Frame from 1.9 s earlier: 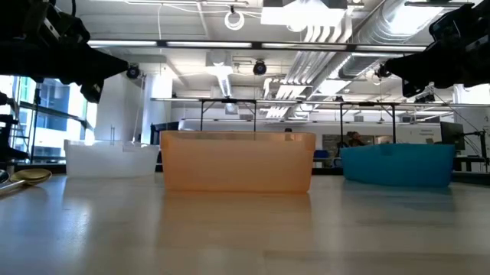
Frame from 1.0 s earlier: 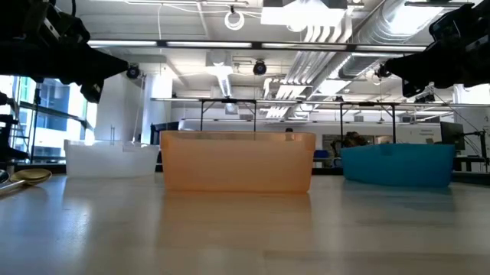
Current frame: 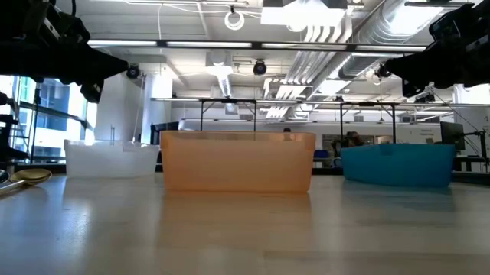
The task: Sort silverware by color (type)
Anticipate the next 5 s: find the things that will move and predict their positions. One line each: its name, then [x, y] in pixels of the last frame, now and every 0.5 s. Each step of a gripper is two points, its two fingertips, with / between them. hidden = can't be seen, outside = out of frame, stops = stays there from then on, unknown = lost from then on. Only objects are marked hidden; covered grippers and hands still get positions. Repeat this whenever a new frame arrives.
robot's left gripper: [131, 56]/[131, 56] [131, 56]/[131, 55] [131, 55]/[131, 55] [131, 56]/[131, 55] [131, 55]/[131, 55] [131, 55]/[131, 55] [132, 50]/[132, 50] outside outside outside outside
robot's right gripper: [381, 68]/[381, 68] [381, 68]/[381, 68] [381, 68]/[381, 68] [390, 6]/[390, 6] outside [304, 23]/[304, 23] [298, 19]/[298, 19] [297, 1]/[297, 1] outside [270, 5]/[270, 5] [270, 4]/[270, 4]

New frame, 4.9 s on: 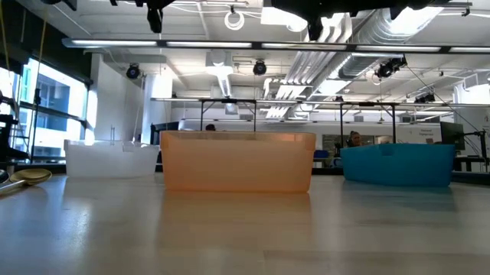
robot's right gripper: [270, 4]/[270, 4] [270, 5]/[270, 5] [276, 99]/[276, 99] [289, 148]/[293, 150] [283, 158]/[296, 165] [284, 161]/[298, 168] [281, 164]/[295, 171] [282, 168]/[295, 174] [288, 173]/[289, 173] [291, 162]/[291, 162] [302, 126]/[302, 126]

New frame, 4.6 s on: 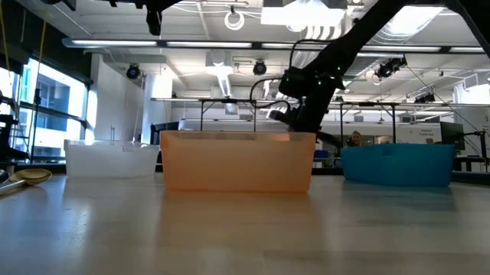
dark metal spoon: hidden hidden [274, 63] [260, 28] stops
robot's left gripper: outside outside outside outside [198, 7]/[198, 0] [215, 15]/outside [233, 22]/[234, 2] [232, 20]/[232, 7] [233, 12]/[233, 5] [233, 10]/[233, 10] [231, 16]/[231, 16]
robot's right gripper: [291, 156]/[291, 156] [306, 116]/[306, 116] [307, 72]/[307, 72] [295, 34]/[295, 34] [296, 35]/[296, 35] [296, 34]/[296, 34] [296, 35]/[296, 35] [296, 35]/[296, 35] [296, 35]/[296, 35] [296, 35]/[296, 35] [298, 30]/[299, 35]

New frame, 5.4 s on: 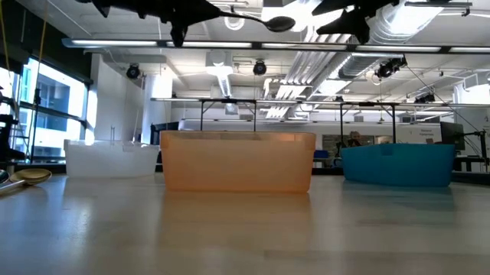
dark metal spoon: [253, 19] hidden hidden hidden hidden [178, 71] [136, 121] [133, 112] [126, 120] [121, 133] [119, 143]
robot's left gripper: [219, 2]/[219, 2] outside outside outside [183, 13]/[183, 13] [149, 55]/[149, 55] [118, 97]/[118, 97] [116, 89]/[116, 89] [103, 98]/[103, 98] [103, 102]/[103, 102] [106, 114]/[106, 114]
robot's right gripper: [313, 16]/[317, 31] outside/[312, 9] outside/[309, 3] outside/[308, 7] outside/[309, 10] outside/[310, 14] stops

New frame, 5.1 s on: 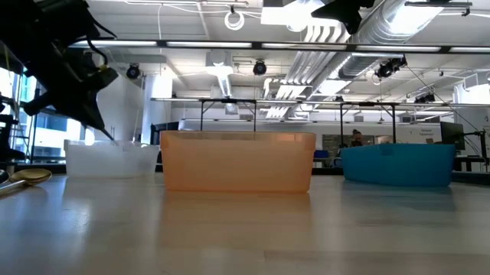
dark metal spoon: [119, 145] [117, 147] [109, 155] [101, 162] hidden hidden hidden hidden hidden hidden hidden
translucent white plastic bin: [112, 160] [112, 160] [108, 159] [103, 159] [101, 159] [99, 159] stops
robot's left gripper: [106, 114]/[106, 114] [105, 119]/[105, 119] [99, 128]/[100, 128] [91, 140]/[92, 140] [89, 143]/[90, 143] [87, 143]/[91, 143] [86, 143]/[92, 143] [84, 143]/[94, 143] [100, 133]/[109, 132] [142, 65]/[148, 60] outside
robot's right gripper: outside/[310, 15] outside/[310, 15] [307, 4]/[307, 20] stops

